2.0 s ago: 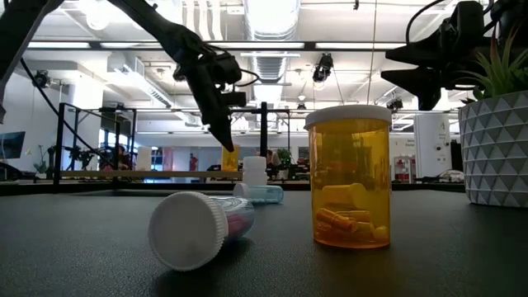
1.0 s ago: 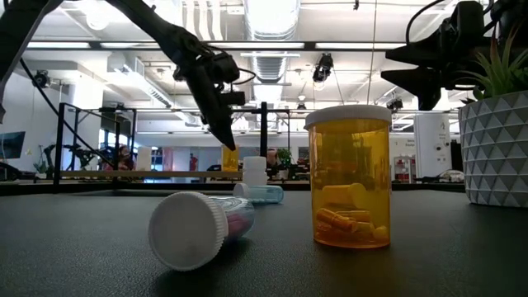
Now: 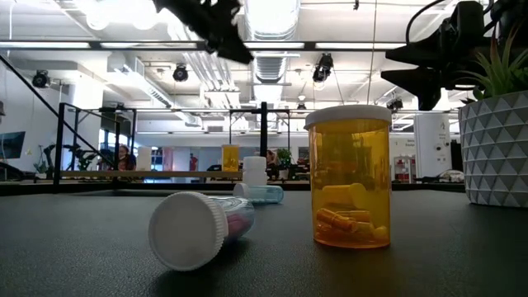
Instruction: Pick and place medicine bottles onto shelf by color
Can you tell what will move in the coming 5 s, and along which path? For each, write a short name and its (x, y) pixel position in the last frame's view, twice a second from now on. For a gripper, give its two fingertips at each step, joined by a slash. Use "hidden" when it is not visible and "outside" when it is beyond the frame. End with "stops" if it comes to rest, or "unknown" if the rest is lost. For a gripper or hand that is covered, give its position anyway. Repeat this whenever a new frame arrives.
white medicine bottle: (255, 177) (255, 177) (255, 177) (255, 177) (255, 177) (255, 177) (255, 177) (255, 177) (252, 177) (248, 177) (249, 162)
left gripper: (248, 64)/(254, 59) (277, 22)/(276, 10) outside outside outside (277, 100)/(306, 75) (256, 142)/(287, 130) (242, 160)/(272, 155) (239, 166)/(267, 165) (239, 171)/(264, 173) (239, 156)/(265, 159)

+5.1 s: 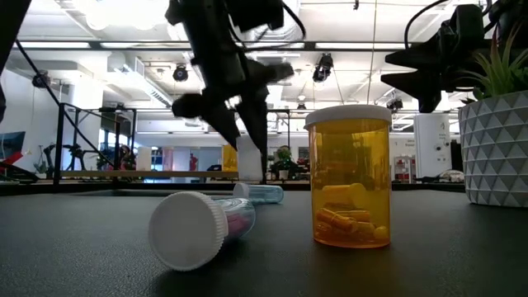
white medicine bottle: (249, 158) (210, 125) (153, 139) (147, 146) (141, 153) (136, 158) stops
left gripper: (239, 152)/(265, 155) (202, 116)/(219, 119) (147, 130)/(163, 134) (140, 139)/(157, 142) (133, 147)/(150, 149) (128, 152)/(145, 154) (125, 153)/(143, 155) (123, 153)/(142, 155) (127, 148)/(145, 151) (145, 137)/(159, 138) (182, 112)/(193, 110)

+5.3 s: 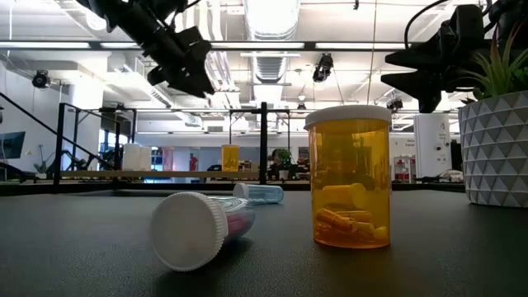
white medicine bottle: hidden hidden hidden hidden hidden hidden hidden hidden hidden (112, 134) (145, 133)
left gripper: (204, 97)/(214, 93) (240, 71)/(251, 60) (277, 45)/(288, 27) (306, 24)/(318, 0) outside outside outside outside outside (93, 126)/(122, 125) (132, 126)/(146, 127)

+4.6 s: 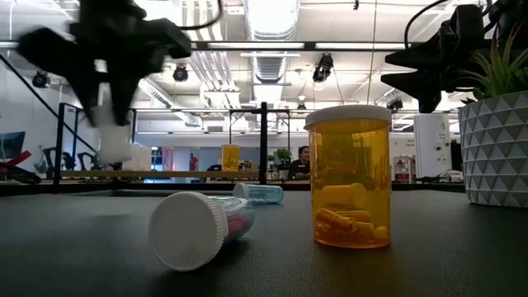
white medicine bottle: (112, 134) (153, 133) (119, 139) (118, 148) (119, 153) stops
left gripper: (93, 126)/(122, 125) (141, 125)/(152, 127) (113, 130)/(117, 133) (113, 141)/(116, 144) (113, 146)/(116, 149) (111, 149)/(113, 152) (113, 149)/(116, 153) (119, 146)/(122, 148) (144, 122)/(149, 123) (168, 99)/(177, 98) (196, 66)/(206, 63)

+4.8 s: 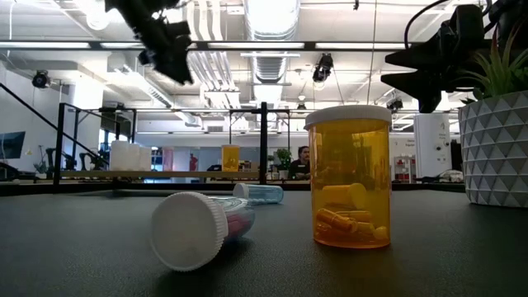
left gripper: (183, 85)/(193, 83) (215, 38)/(225, 31) (219, 19)/(229, 10) (220, 20)/(229, 11) (224, 27)/(233, 17) (232, 26)/(240, 12) (245, 12)/(249, 3) outside outside outside outside
right gripper: (380, 77)/(384, 58) (380, 80)/(383, 62) (379, 57)/(376, 50) (399, 0)/(389, 0) outside outside outside outside outside outside outside

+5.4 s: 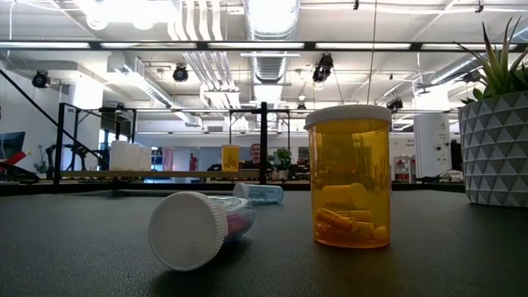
small amber pill bottle: hidden hidden hidden hidden hidden hidden hidden (319, 6) (286, 18) (281, 11) (278, 7)
left gripper: outside outside outside outside outside outside outside (283, 6)/(287, 1) (276, 20)/(282, 3) (283, 26)/(288, 9) (288, 30)/(293, 13)
right gripper: outside outside outside outside outside outside outside outside (301, 17)/(281, 3) (296, 11)/(276, 1) (295, 8)/(274, 0)

